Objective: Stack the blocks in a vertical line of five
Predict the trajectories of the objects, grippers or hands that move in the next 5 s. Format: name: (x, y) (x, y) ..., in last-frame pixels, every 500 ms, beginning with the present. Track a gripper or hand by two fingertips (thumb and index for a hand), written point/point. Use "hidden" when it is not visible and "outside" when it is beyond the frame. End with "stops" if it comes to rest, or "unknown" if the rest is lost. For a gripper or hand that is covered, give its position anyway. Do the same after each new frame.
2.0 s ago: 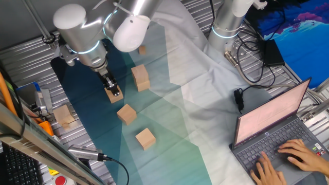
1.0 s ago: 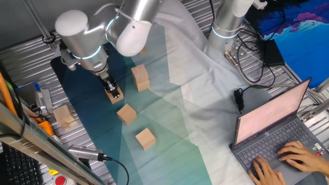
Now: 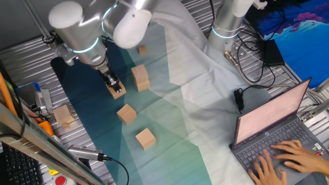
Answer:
wooden cube block: (116, 89) (119, 82) (124, 75) (127, 71) (131, 69) (138, 68) stops
hand on the left: (279, 169)/(265, 150) (279, 169)/(261, 152) (274, 171)/(256, 159) (276, 171)/(259, 157) stops
hand on the right: (285, 163)/(273, 157) (288, 157)/(278, 148) (288, 156)/(278, 147) (297, 166)/(288, 161) (298, 175)/(288, 170) (296, 174)/(287, 168) (297, 175)/(288, 170) (298, 177)/(288, 172) stops
gripper: (119, 90)/(113, 82) (123, 82)/(116, 73) (128, 75)/(121, 66) (131, 72)/(124, 63) (137, 69)/(129, 61) (143, 68)/(135, 60) stops

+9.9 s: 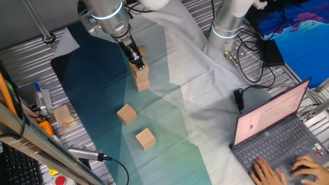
hand on the right: (301, 179)/(293, 174) (301, 179)/(293, 174) (301, 179)/(293, 174) (300, 179)/(293, 173) (299, 178)/(291, 172) (298, 178)/(289, 171) (298, 177)/(287, 170) (297, 178)/(286, 170) (297, 178)/(286, 170) (297, 178)/(286, 170) (298, 179)/(288, 172)
gripper: (142, 68)/(135, 59) (142, 68)/(135, 59) (142, 68)/(135, 59) (142, 68)/(134, 59) (142, 68)/(133, 59) (140, 71)/(129, 59) (132, 87)/(120, 74) (132, 94)/(121, 82) (135, 91)/(126, 78) stops

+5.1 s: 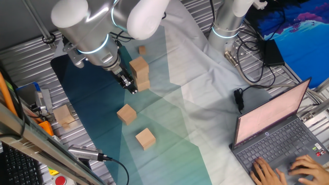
gripper: (136, 92)/(126, 79) (136, 92)/(126, 79) (136, 92)/(126, 79) (137, 106)/(130, 96) (138, 113)/(132, 103) (135, 115)/(127, 105) (131, 116)/(124, 107) (130, 116)/(122, 108) (129, 117)/(120, 109) (129, 118)/(119, 109) (130, 118)/(118, 107)

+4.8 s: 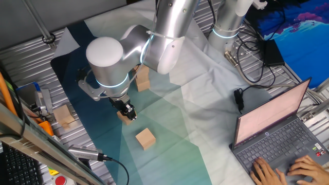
wooden cube block: (126, 115) (126, 115) (126, 113) (126, 111) (127, 100) (129, 89) (133, 79) (137, 72) (139, 69) (141, 66) (142, 66)
hand on the right: (298, 181)/(288, 173) (298, 180)/(288, 173) (298, 180)/(287, 172) (297, 179)/(286, 171) (297, 180)/(286, 171) (297, 180)/(287, 171) (300, 159)/(293, 150) (300, 146)/(295, 136) (296, 148)/(291, 136) (294, 150)/(288, 136) (290, 157)/(281, 148)
gripper: (131, 118)/(118, 107) (130, 119)/(118, 108) (128, 119)/(120, 110) (128, 117)/(120, 109) (128, 104)/(120, 95) (130, 91)/(123, 82) (136, 82)/(128, 72) (141, 72)/(133, 64) stops

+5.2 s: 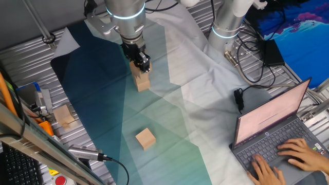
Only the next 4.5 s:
wooden cube block: (142, 66) (142, 66) (139, 60) stops
hand on the right: (288, 160)/(278, 153) (288, 157)/(278, 146) (290, 155)/(281, 144) (295, 149)/(290, 138) (292, 151)/(288, 140) (303, 152)/(299, 143) (301, 160)/(294, 151) (300, 173)/(292, 167) (300, 174)/(295, 170) (299, 174)/(295, 168)
gripper: (143, 71)/(134, 62) (143, 71)/(134, 62) (141, 65)/(132, 57) (138, 62)/(130, 54) stops

